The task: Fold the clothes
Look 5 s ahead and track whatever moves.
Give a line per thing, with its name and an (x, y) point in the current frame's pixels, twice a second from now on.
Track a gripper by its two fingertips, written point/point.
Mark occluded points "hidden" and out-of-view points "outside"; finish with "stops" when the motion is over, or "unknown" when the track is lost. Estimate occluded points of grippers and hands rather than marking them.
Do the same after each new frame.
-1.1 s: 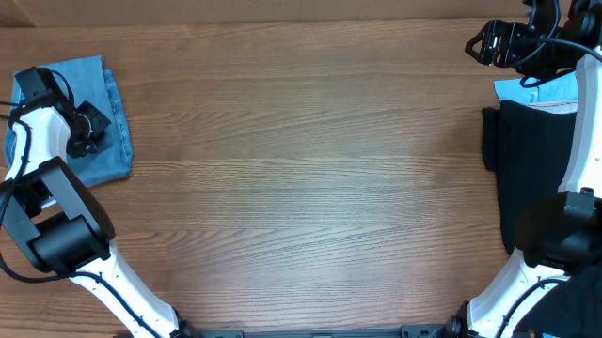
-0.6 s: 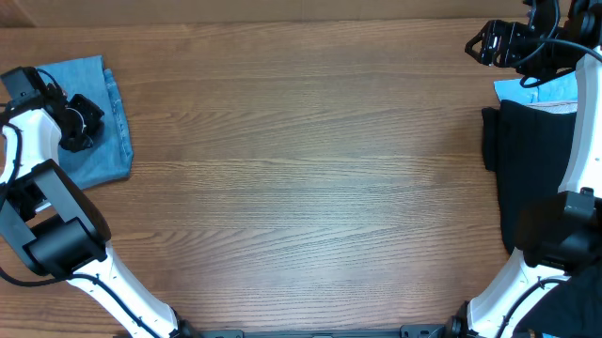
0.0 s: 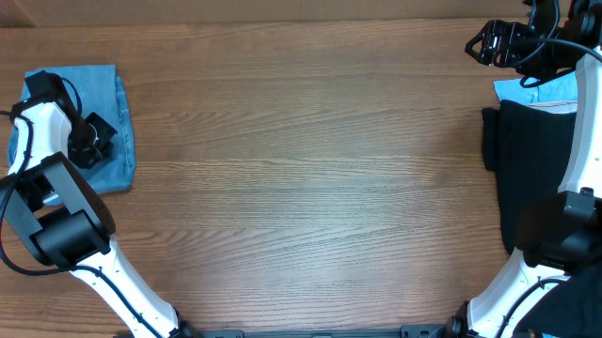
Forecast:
robot's left gripper: (110, 153)/(110, 153) (103, 158)/(103, 158) (136, 167)/(136, 167) (129, 163)/(130, 163) (115, 159)/(115, 159) (129, 122)/(130, 122) (133, 124)/(133, 124) (133, 122)/(134, 122) (130, 113)/(130, 113) (118, 112)/(119, 112) (128, 52)/(173, 49)

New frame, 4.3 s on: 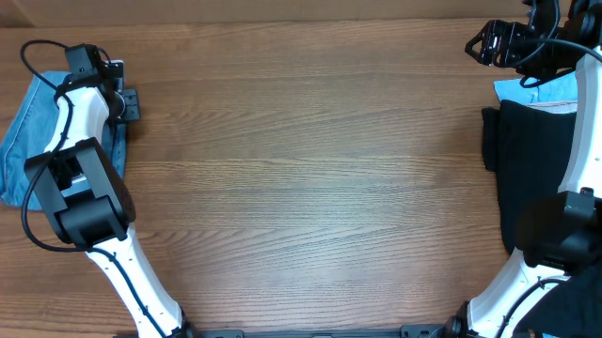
robot's left gripper: (124, 113)/(124, 113) (132, 93)/(138, 92) (128, 53)/(173, 50) (129, 53)/(173, 51) (129, 53)/(173, 51) (129, 54)/(173, 51) (129, 54)/(173, 51) (129, 54)/(173, 51) (129, 54)/(173, 51) (26, 3)/(108, 2) (102, 194)/(167, 190)
robot's right gripper: (466, 49)/(506, 58) (466, 49)/(506, 58) (466, 49)/(506, 58) (466, 49)/(506, 58) (462, 124)/(537, 74) (424, 232)/(483, 188) (416, 197)/(468, 175) (410, 196)/(458, 186) stops

